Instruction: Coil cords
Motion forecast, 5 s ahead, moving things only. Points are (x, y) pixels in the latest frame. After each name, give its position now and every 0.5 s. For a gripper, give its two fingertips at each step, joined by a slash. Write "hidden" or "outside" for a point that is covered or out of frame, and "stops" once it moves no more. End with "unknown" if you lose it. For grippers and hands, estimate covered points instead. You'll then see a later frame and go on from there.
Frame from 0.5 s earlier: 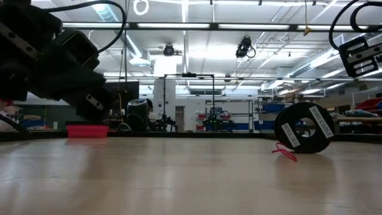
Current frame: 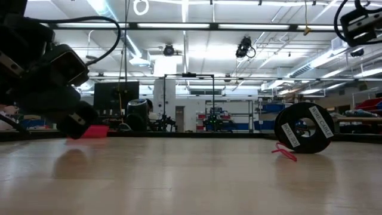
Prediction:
robot's left gripper: (79, 107)/(77, 105) (89, 99)/(87, 97) (78, 118)/(76, 117) (71, 123)/(69, 122) (55, 132)/(52, 131) (56, 112)/(53, 111) (54, 103)/(52, 102) (62, 68)/(59, 66) (63, 49)/(60, 47) stops
robot's right gripper: outside outside outside outside outside outside (359, 27)/(358, 28) (308, 52)/(308, 52) (300, 57)/(300, 57) stops

